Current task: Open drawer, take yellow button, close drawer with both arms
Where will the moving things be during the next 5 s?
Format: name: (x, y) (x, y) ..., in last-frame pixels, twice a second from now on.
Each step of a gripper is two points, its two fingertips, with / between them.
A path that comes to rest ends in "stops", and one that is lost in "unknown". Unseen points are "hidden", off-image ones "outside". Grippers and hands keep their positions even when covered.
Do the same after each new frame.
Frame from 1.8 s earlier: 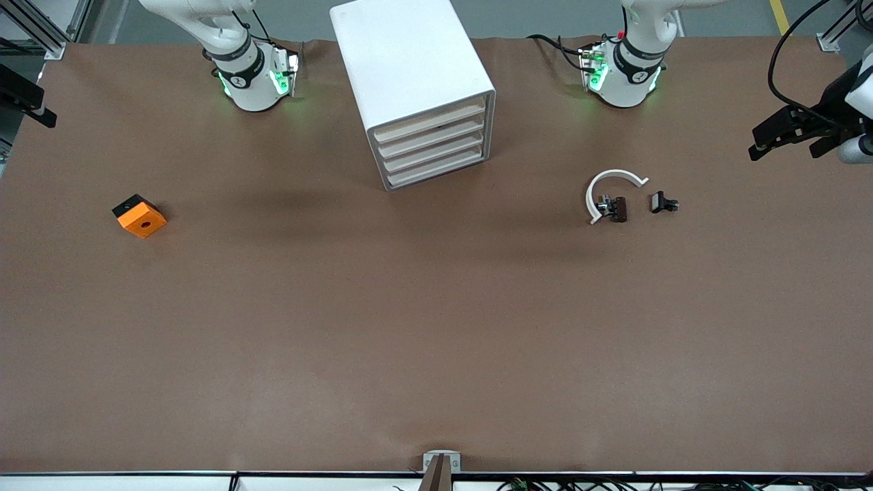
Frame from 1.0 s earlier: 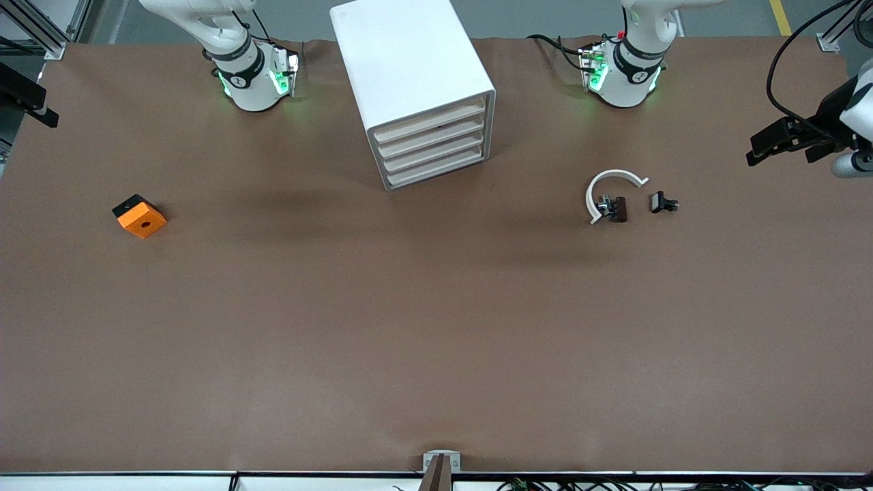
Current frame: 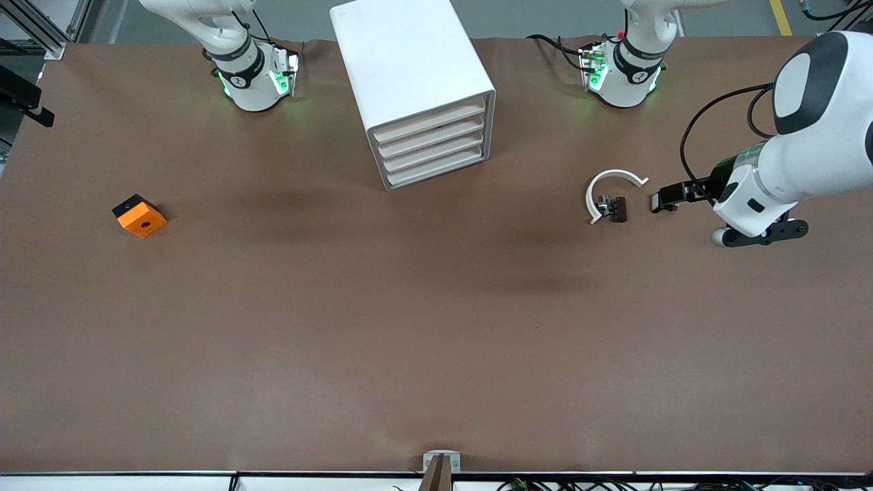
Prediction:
robot's left gripper: (663, 199)/(710, 192) (638, 216)/(677, 198) (588, 222)/(618, 188) (544, 231)/(565, 190) (525, 222)/(537, 182) (517, 203)/(525, 171) (500, 187)/(504, 164) (490, 171)/(491, 159) (481, 151)/(481, 139) (481, 131)/(481, 121) (481, 126)/(481, 115)

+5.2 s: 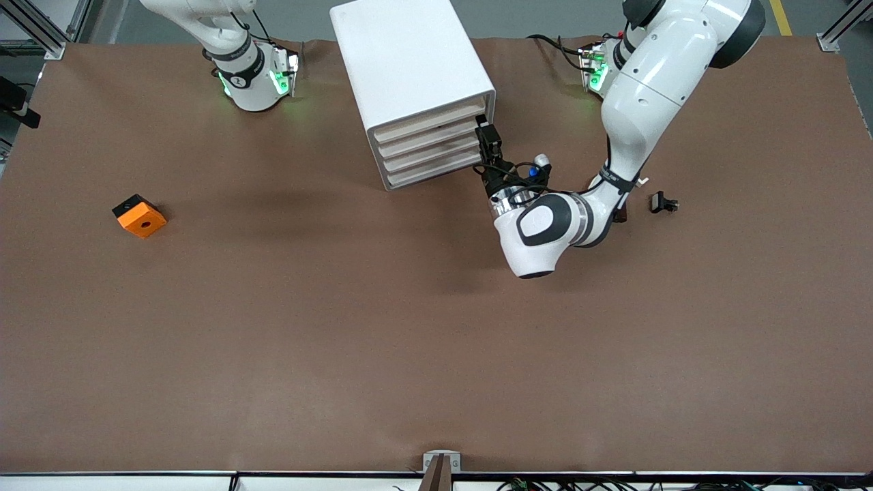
white drawer: (417, 79) (417, 79) (417, 79) (417, 79) (417, 79) (417, 79) (418, 80) (422, 91) (428, 107) (433, 118) (437, 129)
yellow button with black body: hidden hidden hidden hidden hidden hidden hidden (442, 105) (450, 114) (459, 124) (467, 134)
robot's left gripper: (479, 126)/(479, 115) (472, 121)/(472, 110) (473, 109)/(474, 97) (471, 109)/(471, 96) (471, 105)/(471, 97) (470, 100)/(470, 97) (470, 100)/(470, 98) (472, 108)/(472, 106) (478, 120)/(478, 118) (487, 133)/(487, 130) (492, 144)/(493, 142)
robot's right gripper: outside/(36, 123) outside/(48, 141) (20, 178)/(72, 179) (24, 185)/(73, 187) (18, 188)/(67, 192) (25, 185)/(71, 197) (50, 179)/(90, 199) (69, 177)/(109, 199) (102, 177)/(141, 203) (178, 183)/(214, 214) (289, 165)/(320, 200)

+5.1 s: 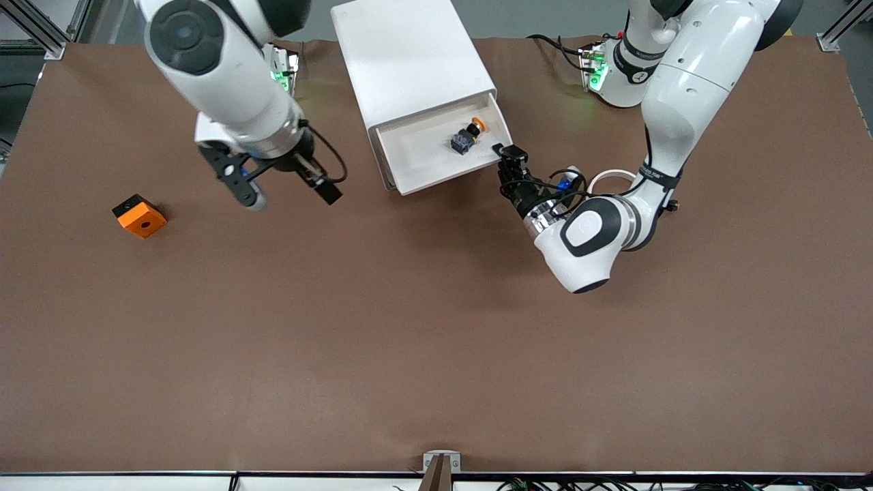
white drawer: (438, 131) (442, 139) (444, 145) stops
yellow button with black body: (468, 135) (472, 143) (475, 149) (475, 153) (478, 153) (479, 154) (480, 155) (467, 166) (396, 199) (282, 234) (181, 263)
robot's left gripper: (494, 146)/(495, 144) (498, 153)/(499, 150) (501, 159)/(502, 157) (504, 181)/(509, 161) (508, 197)/(517, 166) (516, 208)/(532, 175) (527, 253)/(546, 220) (543, 294)/(563, 262) (549, 309)/(577, 283) (526, 305)/(560, 283) (485, 280)/(522, 264)
robot's right gripper: (300, 161)/(331, 196) (375, 141)/(403, 175) (427, 133)/(458, 159) (436, 139)/(467, 164) (444, 150)/(475, 174) (447, 152)/(477, 176) (458, 162)/(471, 172) (455, 170)/(468, 181) (381, 206)/(398, 217) (267, 255)/(286, 261) (163, 279)/(181, 282)

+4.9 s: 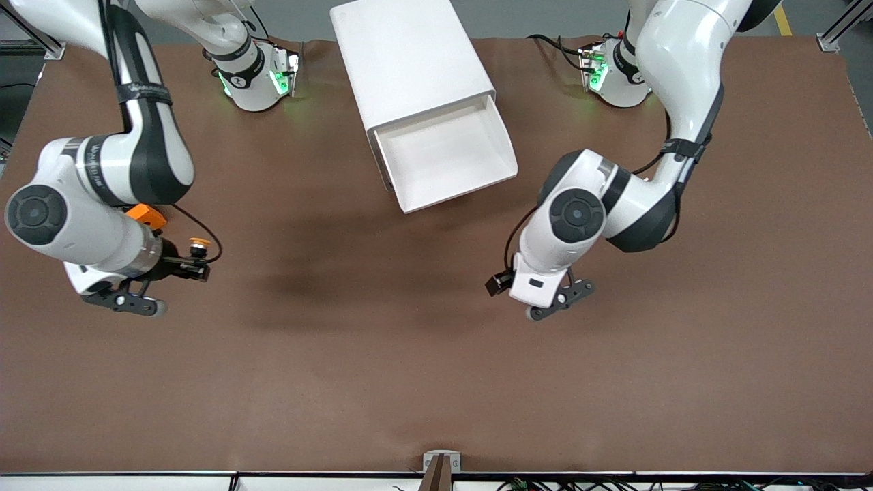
white drawer: (445, 149) (445, 149) (441, 139) (431, 114) (424, 96) (420, 86) (418, 81) stops
yellow button with black body: (198, 258) (155, 273) (157, 279) (164, 289) stops
robot's left gripper: (497, 288)/(533, 270) (458, 259)/(497, 245) (432, 225)/(471, 213) (422, 194)/(461, 182) (417, 167)/(454, 154) (410, 154)/(447, 140) (407, 150)/(442, 134) (404, 148)/(439, 131) (404, 148)/(438, 131) (426, 183)/(461, 164) (484, 225)/(520, 206)
robot's right gripper: (184, 273)/(203, 277) (133, 288)/(150, 291) (150, 291)/(165, 293) (153, 305)/(168, 306) (156, 306)/(171, 307) (152, 306)/(172, 308) (132, 306)/(167, 305) (98, 270)/(135, 270) (93, 226)/(136, 230) (53, 190)/(102, 194) (30, 171)/(81, 177)

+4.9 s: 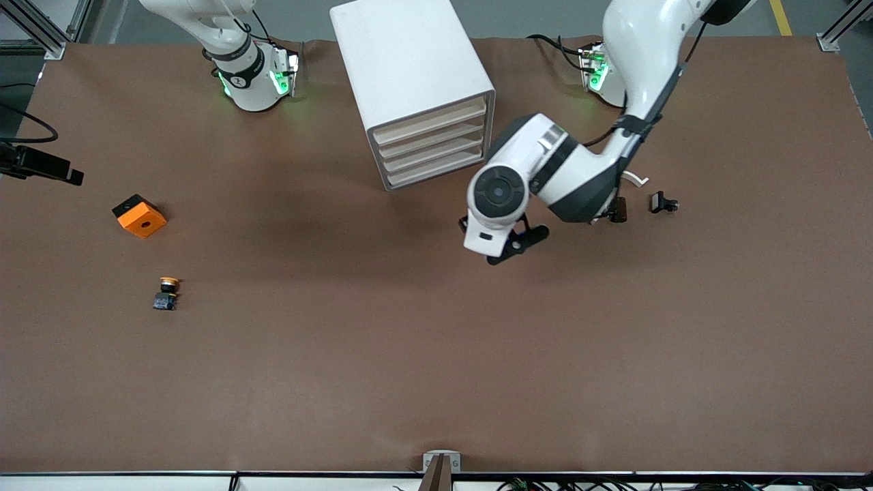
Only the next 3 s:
robot's left gripper: (475, 221)/(510, 202) (558, 229)/(601, 212) (639, 211)/(688, 200) (696, 178)/(747, 174) (709, 167)/(758, 164) (726, 158)/(778, 154) (739, 145)/(793, 141)
robot's right gripper: (28, 174)/(79, 180) (5, 154)/(60, 159) (12, 139)/(65, 144) (28, 126)/(85, 129) (27, 133)/(85, 135) (20, 139)/(79, 140) (15, 137)/(73, 139)

